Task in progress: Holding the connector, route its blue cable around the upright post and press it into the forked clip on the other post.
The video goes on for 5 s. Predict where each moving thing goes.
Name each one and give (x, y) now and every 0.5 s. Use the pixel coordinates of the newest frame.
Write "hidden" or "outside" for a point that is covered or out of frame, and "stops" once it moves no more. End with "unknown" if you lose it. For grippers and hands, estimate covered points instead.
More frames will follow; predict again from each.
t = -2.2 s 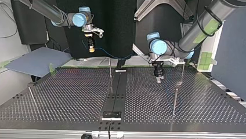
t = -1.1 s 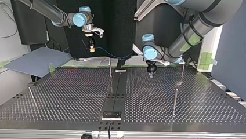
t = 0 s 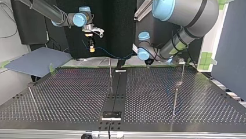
thin blue cable with connector: (141, 57) (141, 57) (141, 57) (141, 56) (143, 56) (145, 55) (146, 55) stops
robot's left gripper: (150, 65) (147, 61) (140, 59) (132, 57) (129, 53) (126, 53) (124, 56) (123, 56) (121, 57) (122, 58) (124, 58)
robot's right gripper: (92, 49) (92, 49) (92, 49) (93, 50) (95, 49) (98, 50) (100, 50) stops

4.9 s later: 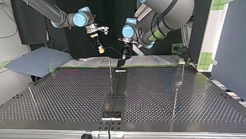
thin blue cable with connector: (146, 53) (146, 54) (145, 55) (144, 56) (142, 58) (141, 60) (139, 63) (138, 70) (138, 73) (136, 73) (135, 73)
robot's left gripper: (124, 58) (122, 55) (120, 57) (118, 58) (119, 62) (119, 64) (119, 66) (122, 69) stops
robot's right gripper: (102, 50) (100, 49) (97, 48) (95, 49) (94, 53) (92, 56) (90, 58) (87, 60) (86, 61) (84, 63) (83, 66)

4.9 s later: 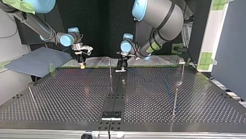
thin blue cable with connector: (135, 73) (136, 73) (136, 70) (136, 63) (136, 59) (136, 60) (135, 58) stops
robot's left gripper: (123, 70) (121, 69) (121, 66) (119, 62) (117, 57) (117, 59) (111, 55) (111, 55) (112, 54) (109, 50) (106, 38)

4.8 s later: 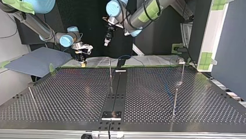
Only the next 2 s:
robot's left gripper: (106, 43) (106, 33) (116, 31) (127, 31) (134, 34)

